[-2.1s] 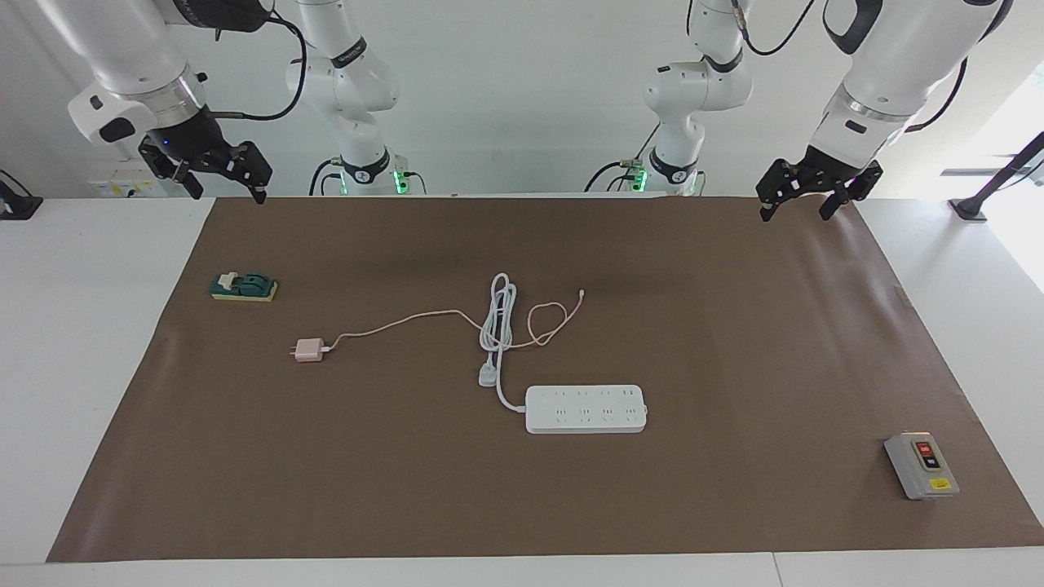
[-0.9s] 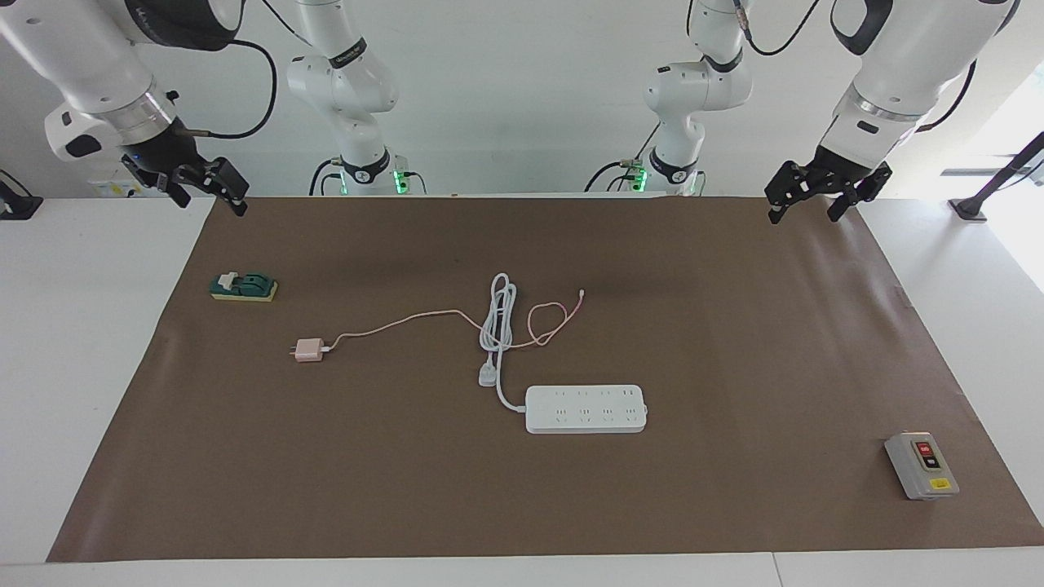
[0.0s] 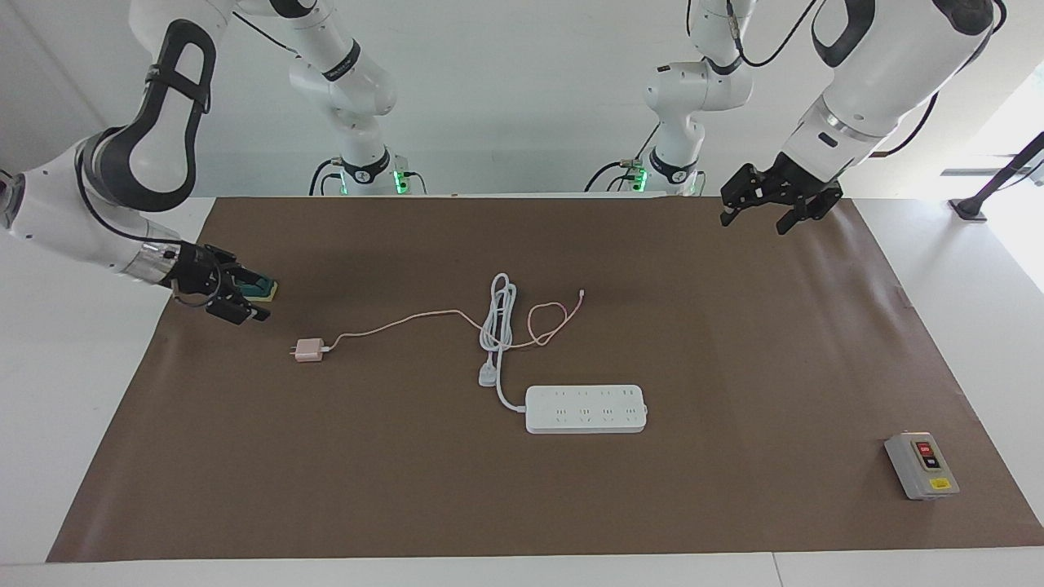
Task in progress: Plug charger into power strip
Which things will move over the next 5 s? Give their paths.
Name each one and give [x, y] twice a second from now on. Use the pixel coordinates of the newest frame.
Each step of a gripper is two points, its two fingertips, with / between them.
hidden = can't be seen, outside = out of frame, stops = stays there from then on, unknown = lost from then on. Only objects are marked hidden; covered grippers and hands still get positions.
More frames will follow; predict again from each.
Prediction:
pink charger with cable: [308, 349] [308, 349] [308, 349] [308, 349] [310, 347] [316, 342] [331, 343] [387, 346] [475, 346] [535, 337] [562, 327]
robot's left gripper: [727, 221]/[779, 228] [684, 250]/[722, 266] [649, 270]/[665, 296] [618, 293]/[620, 321] [612, 303]/[609, 326] [597, 301]/[594, 324] [589, 301]/[584, 325] [584, 299]/[577, 322] [584, 299]/[577, 322] [589, 303]/[582, 328] [593, 313]/[588, 338]
robot's right gripper: [256, 282]/[266, 315] [285, 311]/[287, 348] [301, 315]/[303, 353] [303, 322]/[305, 359] [305, 331]/[305, 361] [309, 336]/[310, 355] [321, 339]/[323, 357] [377, 340]/[379, 361] [469, 339]/[471, 362] [531, 329]/[533, 351] [553, 321]/[557, 343]

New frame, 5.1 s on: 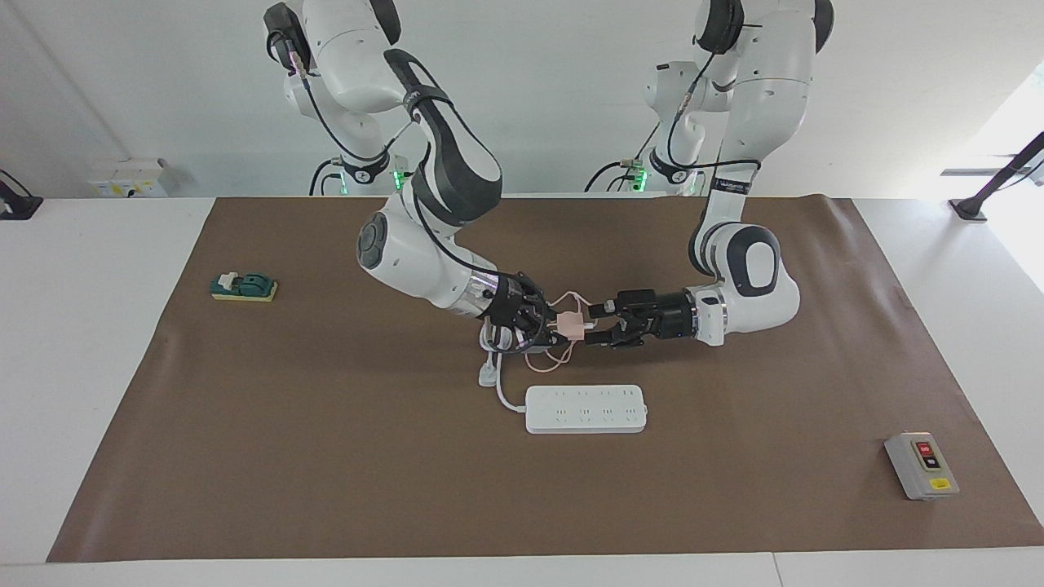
pink charger with cable: [569, 324] [574, 323] [574, 324] [575, 324] [593, 328] [611, 330] [643, 322] [696, 286] [743, 253] [784, 232] [798, 233]
robot's left gripper: [593, 313]/[588, 339] [590, 314]/[586, 340] [583, 323]/[581, 335] [583, 325]/[582, 334] [603, 328]/[602, 339] [617, 328]/[618, 340] [647, 320]/[651, 331] [707, 294]/[714, 302] [745, 241]/[756, 245] [789, 233]/[802, 234] [806, 235]/[817, 230]
robot's right gripper: [557, 319]/[561, 341] [562, 316]/[566, 338] [561, 317]/[566, 339] [562, 318]/[566, 340] [549, 312]/[551, 357] [475, 329]/[471, 377] [400, 320]/[412, 360] [322, 313]/[359, 336] [252, 285]/[306, 289] [240, 230]/[296, 232] [222, 204]/[280, 206]

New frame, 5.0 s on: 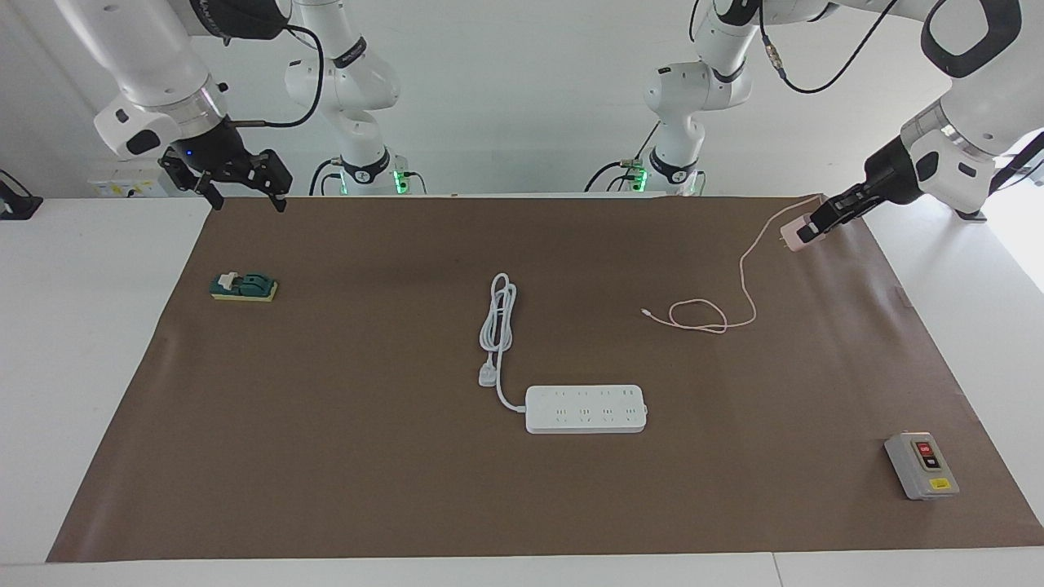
pink charger with cable: [798, 233] [817, 236] [778, 289] [733, 335] [686, 364] [650, 374] [639, 381] [633, 385] stops
robot's left gripper: [805, 235]/[817, 230] [831, 240]/[837, 229] [793, 298]/[791, 282] [752, 343]/[748, 327] [686, 374]/[682, 358] [661, 381]/[657, 366] [643, 388]/[639, 373] stops
robot's right gripper: [222, 205]/[280, 207] [217, 189]/[275, 192] stops

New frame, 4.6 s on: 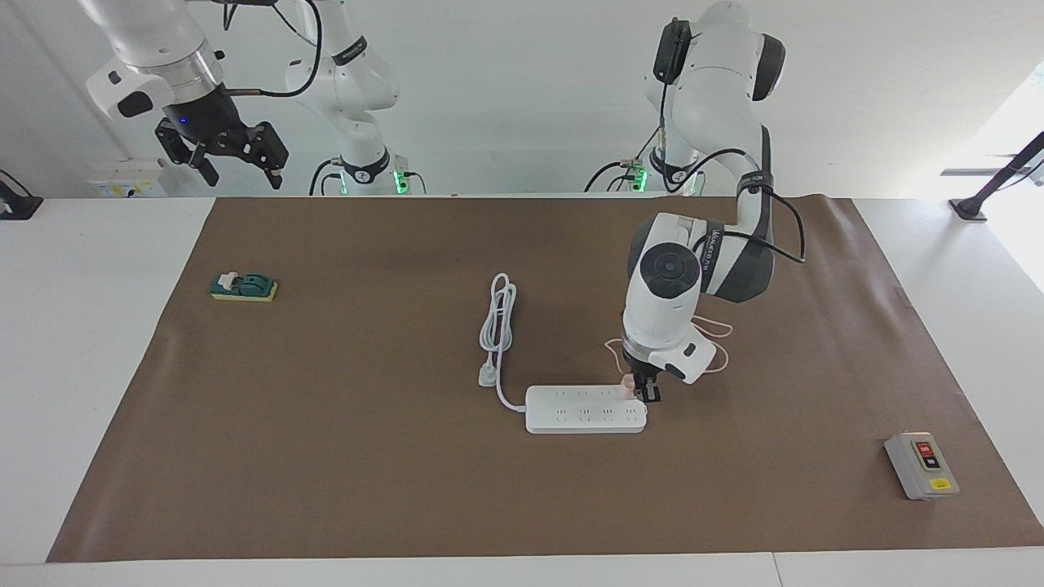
robot's left gripper: [641, 392]/[638, 377] [640, 395]/[637, 380] [640, 393]/[637, 379] [640, 392]/[637, 377] [637, 392]/[634, 378] [637, 392]/[635, 378] [681, 388]/[676, 344] [794, 362]/[797, 318] [878, 322]/[903, 288] [885, 232]/[935, 217] [831, 211]/[885, 204]

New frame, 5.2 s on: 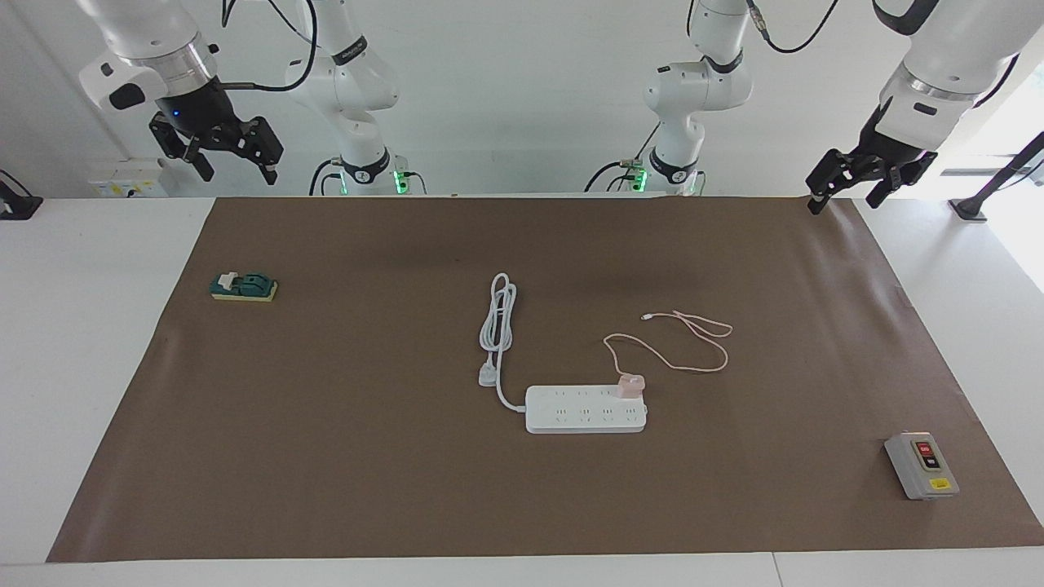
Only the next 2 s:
robot's left gripper: [817, 208]/[871, 202] [783, 206]/[839, 205] [778, 202]/[834, 201] [774, 202]/[829, 199] [770, 202]/[823, 199]

